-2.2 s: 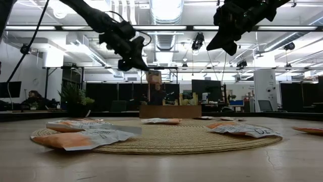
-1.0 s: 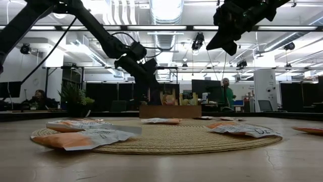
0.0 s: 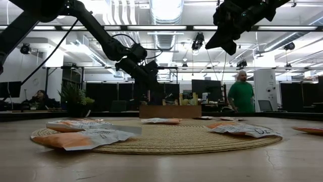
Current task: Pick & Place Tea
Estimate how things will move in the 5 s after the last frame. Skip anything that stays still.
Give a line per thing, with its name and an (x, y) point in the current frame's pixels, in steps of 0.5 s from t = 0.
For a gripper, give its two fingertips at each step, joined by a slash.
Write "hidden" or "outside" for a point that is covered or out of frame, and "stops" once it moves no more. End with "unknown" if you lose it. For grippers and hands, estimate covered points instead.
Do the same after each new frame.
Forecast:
robot's left gripper: (162, 92)/(164, 92) (159, 83)/(161, 82) (137, 82)/(138, 80) (124, 90)/(125, 85) (99, 97)/(99, 91) (86, 109)/(84, 109) (85, 115)/(83, 115) (86, 115)/(85, 115) (84, 121)/(82, 123) stops

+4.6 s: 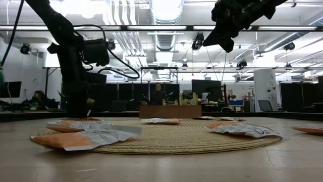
orange tea packet: (85, 120) (84, 120) (115, 101) (150, 77) (161, 79) (165, 87) (170, 95) (171, 97) (170, 97) (171, 98) hidden
robot's left gripper: (84, 121)/(84, 122) (85, 121)/(85, 121) (115, 95)/(115, 95) (148, 71)/(148, 71) (162, 80)/(162, 80) (165, 83)/(165, 83) (166, 90)/(166, 90) (166, 92)/(166, 92) (165, 92)/(165, 92) (167, 93)/(167, 93) (163, 93)/(166, 93)
robot's right gripper: (203, 44)/(203, 44) (203, 44)/(203, 44) (203, 44)/(203, 44) (204, 44)/(204, 44) (210, 40)/(210, 40) (216, 31)/(216, 31) stops

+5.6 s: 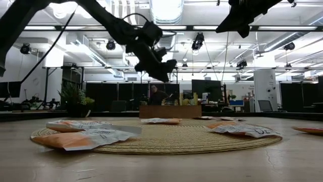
robot's left gripper: (166, 80)/(168, 80) (170, 68)/(170, 68) (172, 66)/(172, 66) (172, 65)/(172, 65) (172, 65)/(172, 65) (172, 65)/(172, 65) (169, 67)/(169, 67) (173, 65)/(173, 65) (173, 65)/(173, 65) (171, 61)/(171, 61) (168, 60)/(168, 60)
robot's right gripper: (216, 31)/(216, 31) (225, 43)/(225, 45) (237, 66)/(244, 71) (238, 94)/(249, 96) (239, 107)/(250, 107) (249, 103)/(259, 104) (316, 73)/(322, 79) outside outside outside outside

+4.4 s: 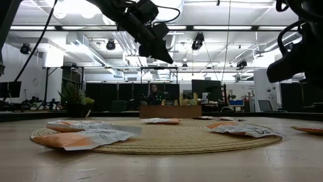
orange tea packet: (314, 131) (314, 131) (315, 129) (317, 128) (318, 130) (315, 131) (315, 131) (315, 131) (315, 131) (317, 122) (319, 107)
robot's left gripper: (172, 61)/(172, 61) (168, 60)/(169, 60) (169, 60)/(169, 60) (170, 55)/(170, 55) (171, 53)/(171, 53) (171, 53)/(171, 53) (171, 53)/(171, 53) (172, 53)/(172, 53) (172, 53)/(172, 53) (173, 50)/(173, 50) (173, 50)/(173, 50)

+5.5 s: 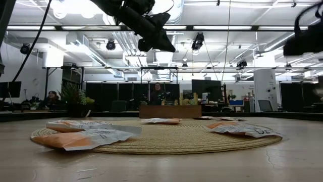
orange tea packet: (321, 93) (271, 73) (230, 54) (206, 38) (192, 30) (186, 34) (184, 35) stops
robot's left gripper: (174, 49)/(174, 49) (178, 32)/(178, 31) (167, 32)/(169, 25) (161, 32)/(163, 26) (159, 34)/(161, 29) (166, 24)/(168, 18) (172, 16)/(173, 9) (177, 24)/(179, 17) (176, 27)/(179, 20) (178, 26)/(181, 20) (179, 24)/(182, 17)
robot's right gripper: outside (287, 71)/(287, 71) (229, 55)/(229, 55) (205, 37)/(205, 37) (194, 34)/(194, 34) (189, 37)/(189, 37) (188, 38)/(188, 38) (188, 38)/(188, 38) (188, 38)/(188, 38) (188, 38)/(188, 38) (185, 38)/(185, 38)

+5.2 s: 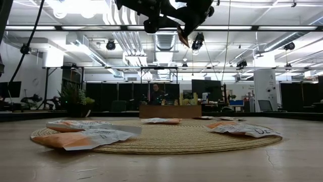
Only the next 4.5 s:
orange tea packet: (183, 36) (183, 36) (178, 39) (173, 41) (170, 47) (170, 58) (167, 67) (168, 77) (171, 86) (171, 91)
robot's left gripper: (179, 25)/(181, 18) (180, 21)/(180, 21) (178, 24)/(178, 24) (175, 27)/(175, 27) (173, 33)/(173, 33) (173, 46)/(173, 46) (168, 57)/(168, 57) (169, 66)/(169, 66) (173, 74)/(173, 74) (172, 80)/(172, 80)
robot's right gripper: (185, 36)/(185, 36) (184, 35)/(184, 35) (183, 28)/(185, 28) (185, 21)/(191, 21) (191, 12)/(196, 13) (193, 12)/(198, 13) (194, 12)/(199, 13) (196, 13)/(201, 14) stops

